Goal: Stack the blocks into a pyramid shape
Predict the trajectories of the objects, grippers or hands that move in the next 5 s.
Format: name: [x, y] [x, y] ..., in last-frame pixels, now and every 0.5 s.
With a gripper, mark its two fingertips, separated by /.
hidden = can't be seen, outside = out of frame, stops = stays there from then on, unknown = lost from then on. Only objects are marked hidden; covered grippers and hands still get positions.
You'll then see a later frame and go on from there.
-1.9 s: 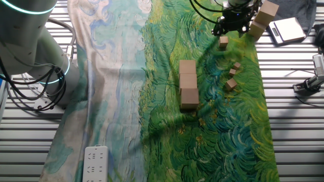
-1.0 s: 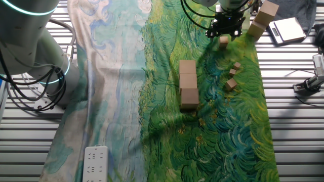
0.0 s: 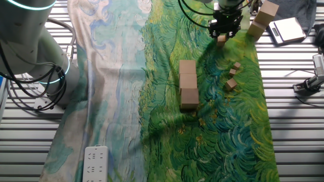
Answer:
medium wooden cube: [221, 40] [219, 40] [204, 47] [188, 55] [189, 61] [190, 67] [190, 72] stops
gripper: [217, 40]/[224, 40] [213, 40]/[220, 40] [195, 47]/[202, 47] [183, 56]/[190, 56] [185, 66]/[192, 66] [184, 69]/[192, 69] [186, 72]/[193, 71] [186, 72]/[193, 71] [185, 72]/[195, 71] [180, 70]/[196, 69] [180, 59]/[201, 59]

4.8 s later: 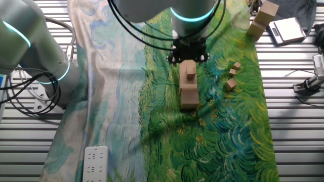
gripper: [178, 64]/[197, 63] [188, 53]/[209, 53] [203, 48]/[217, 48] [220, 51]/[221, 51] [221, 56]/[221, 56] [224, 63]/[224, 63] [224, 66]/[227, 66] [223, 69]/[228, 68] [222, 69]/[229, 69] stops

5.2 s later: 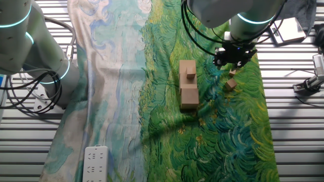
medium wooden cube: [231, 84] [231, 84] [231, 84] [231, 84] [231, 84] [231, 84] [231, 83] [232, 83] [233, 83] [226, 83] [216, 82]
gripper: [220, 68]/[231, 69] [223, 76]/[233, 76] [223, 82]/[233, 80] [222, 87]/[237, 83] [225, 86]/[239, 82] [225, 84]/[239, 80] [227, 83]/[236, 80] [228, 83]/[235, 81] [229, 82]/[235, 81] [227, 83]/[234, 82] [215, 80]/[222, 79]

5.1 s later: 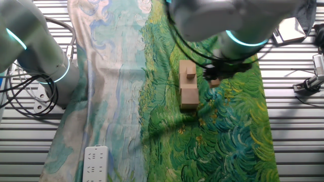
medium wooden cube: [214, 82] [206, 81] [198, 80] [191, 80] [191, 79] stops
gripper: [211, 80]/[218, 79] [200, 80]/[207, 80] [189, 78]/[196, 79] [187, 77]/[194, 77] [189, 76]/[196, 76] stops

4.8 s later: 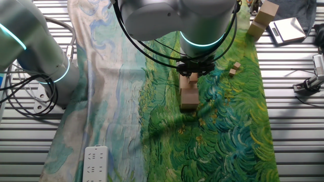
gripper: [189, 76]/[197, 75] [189, 76]/[197, 75] [189, 76]/[197, 75] [190, 76]/[199, 75] [185, 75]/[202, 74] [187, 73]/[203, 73] [202, 72]/[219, 71] [220, 80]/[229, 80] [232, 79]/[232, 79] [234, 75]/[235, 75] [233, 71]/[240, 72]

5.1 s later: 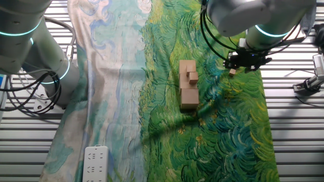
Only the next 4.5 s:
small wooden cube: [232, 72] [232, 72] [232, 72] [232, 72] [233, 72] [235, 70] [225, 65] [207, 66] [197, 69] [192, 71]
gripper: [231, 70]/[242, 71] [226, 69]/[246, 72] [227, 71]/[242, 73] [227, 72]/[241, 73] [231, 73]/[236, 73] [232, 71]/[236, 72] [222, 64]/[227, 65] [201, 68]/[205, 69] [189, 72]/[194, 73] [190, 72]/[195, 72]

